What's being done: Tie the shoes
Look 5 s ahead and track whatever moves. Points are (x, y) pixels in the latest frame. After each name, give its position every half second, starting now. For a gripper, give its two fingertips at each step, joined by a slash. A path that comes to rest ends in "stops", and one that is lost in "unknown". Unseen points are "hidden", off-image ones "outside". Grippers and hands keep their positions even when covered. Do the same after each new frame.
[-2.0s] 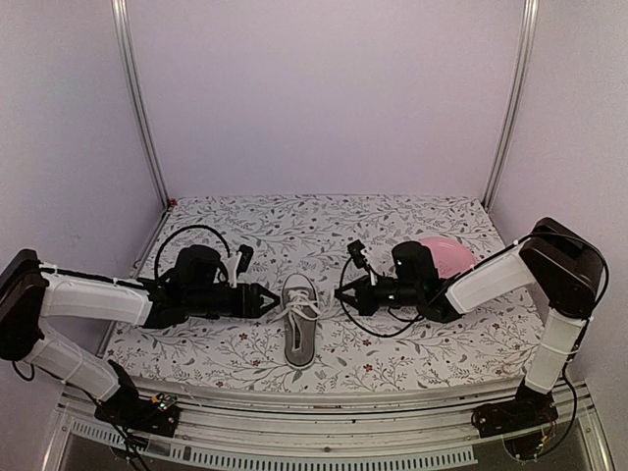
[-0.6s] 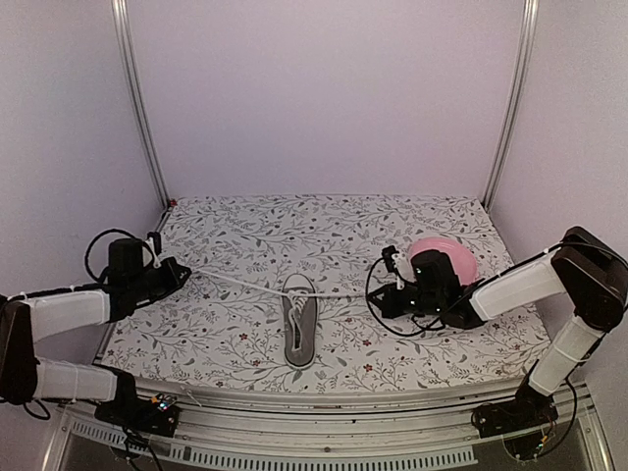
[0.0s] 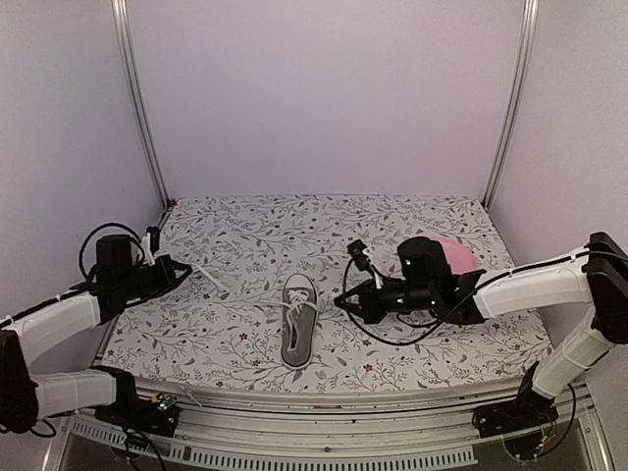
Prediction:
white shoelace: (277, 299) (281, 294) (285, 295) (287, 296) (293, 297) (303, 295) (312, 292) (318, 290) (323, 302) (321, 306) (320, 310)
robot's left gripper: (191, 269)/(191, 269) (251, 241)/(251, 241) (288, 241)/(289, 241) (294, 247)/(294, 247) (281, 247)/(292, 252) (274, 286)/(289, 291) (285, 309)/(297, 313) (288, 310)/(288, 310) (286, 310)/(286, 310) (280, 311)/(280, 312) (275, 320)/(275, 320)
robot's right gripper: (335, 304)/(335, 303) (240, 358)/(253, 336) (294, 272)/(309, 260) (282, 258)/(290, 250) (295, 250)/(296, 250) (341, 251)/(342, 251) (360, 243)/(360, 243) (379, 240)/(380, 240) (409, 269)/(410, 269) (413, 280)/(414, 280) (410, 292)/(411, 292)

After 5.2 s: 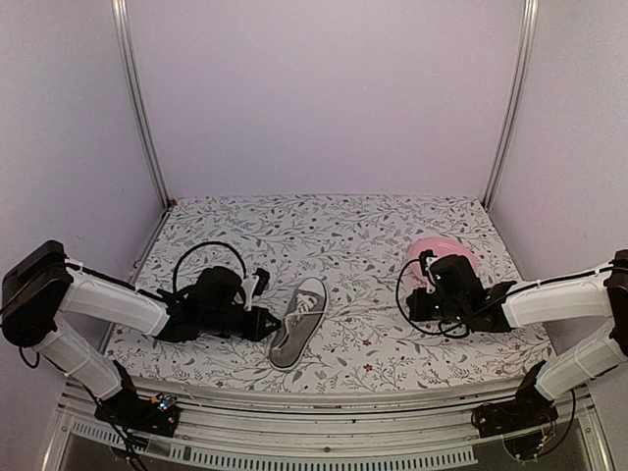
white shoelace: (320, 311) (323, 311) (320, 314) (303, 316) (299, 316) (299, 318) (299, 318) (299, 318) (299, 318) (299, 318) (294, 312)
robot's left gripper: (278, 324)/(278, 324) (299, 330)/(300, 330) (299, 330)/(299, 330) (295, 315)/(296, 315) (292, 314)/(292, 314) (297, 309)/(298, 309) (297, 311)/(297, 311) (293, 311)/(294, 311) (294, 310)/(295, 310) (293, 307)/(293, 307) (260, 292)/(278, 290)
robot's right gripper: (410, 299)/(411, 299) (410, 297)/(411, 297) (408, 297)/(409, 297) (332, 239)/(333, 239) (290, 266)/(313, 258) (309, 314)/(325, 294) (291, 324)/(307, 300) (280, 327)/(294, 305) (281, 323)/(293, 304) (289, 313)/(291, 311) (292, 308)/(293, 307)

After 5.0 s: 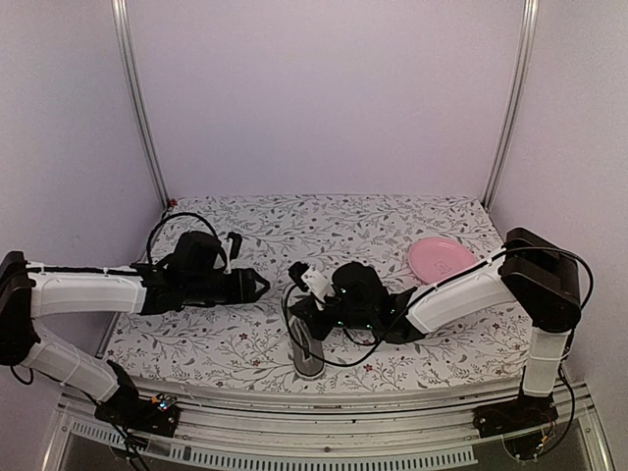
white shoelace: (293, 311) (292, 311) (292, 314) (291, 311) (289, 309) (297, 321) (303, 329) stops
robot's left gripper: (250, 288)/(268, 286) (244, 280)/(259, 282) (250, 291)/(256, 293) (243, 288)/(243, 288) (239, 295)/(239, 295) (316, 356)/(317, 356) (315, 351)/(324, 352) (254, 303)/(269, 302) (282, 296)/(293, 296) (292, 296)/(296, 296) (291, 301)/(291, 301)
robot's right gripper: (292, 308)/(293, 307) (292, 308)/(293, 307) (292, 308)/(293, 307) (292, 308)/(293, 307) (295, 302)/(296, 302) (292, 301)/(292, 301) (292, 302)/(292, 301) (292, 305)/(293, 305) (291, 307)/(292, 306) (291, 307)/(291, 307) (297, 303)/(314, 287)

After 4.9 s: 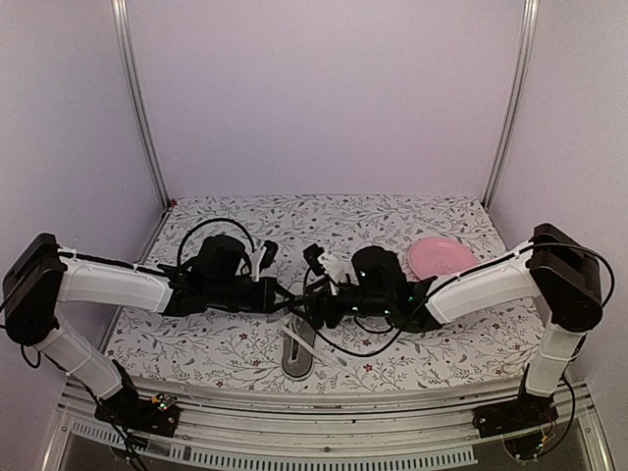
white shoelace: (305, 334) (302, 328) (300, 324) stops
robot's left gripper: (293, 299)/(293, 299) (291, 301)/(291, 301) (291, 301)/(292, 301) (291, 301)/(292, 301) (290, 304)/(291, 304) (281, 321)/(281, 321) (280, 321)/(280, 321) (280, 321)/(280, 321) (283, 326)/(283, 326) (282, 340)/(287, 340) (264, 322)/(274, 321)
robot's right gripper: (289, 307)/(305, 291) (302, 340)/(317, 325) (301, 349)/(305, 345) (296, 317)/(297, 316) (319, 324)/(320, 324) (339, 347)/(340, 347) (315, 354)/(331, 340) (308, 357)/(315, 349) (326, 324)/(327, 324) (325, 317)/(326, 316) (323, 321)/(324, 320)

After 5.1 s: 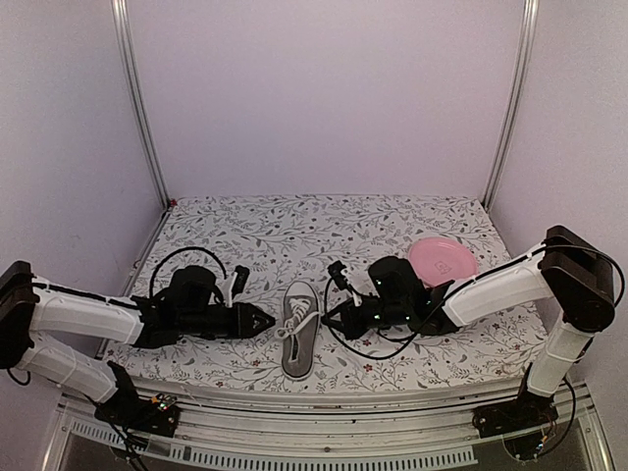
robot's left gripper: (267, 323)/(274, 322) (279, 325)/(285, 324) (284, 326)/(289, 325) (288, 327)/(288, 327) (286, 315)/(287, 315) stops
robot's right gripper: (322, 321)/(323, 320) (321, 321)/(322, 321) (321, 321)/(321, 321) (320, 323)/(320, 322) (303, 325)/(304, 324) (295, 325)/(295, 325) (298, 332)/(298, 331) (297, 336)/(305, 330) (310, 350)/(319, 342) (306, 334)/(307, 333) (293, 334)/(294, 334)

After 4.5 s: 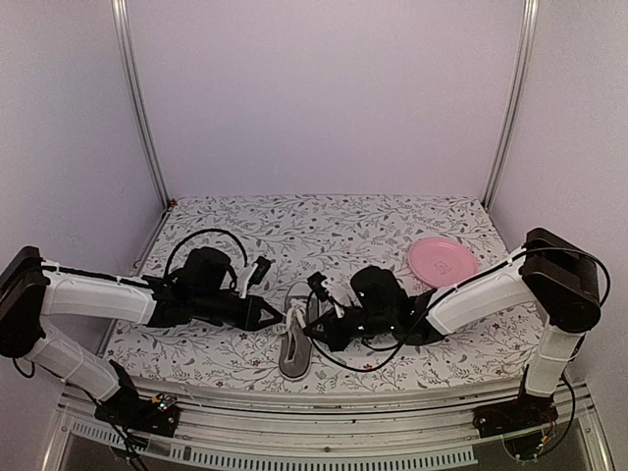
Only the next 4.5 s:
robot's right gripper: (304, 332)/(305, 332) (293, 335)/(295, 334) (293, 340)/(310, 329) (286, 327)/(299, 323) (288, 327)/(289, 326) (282, 333)/(283, 333) stops

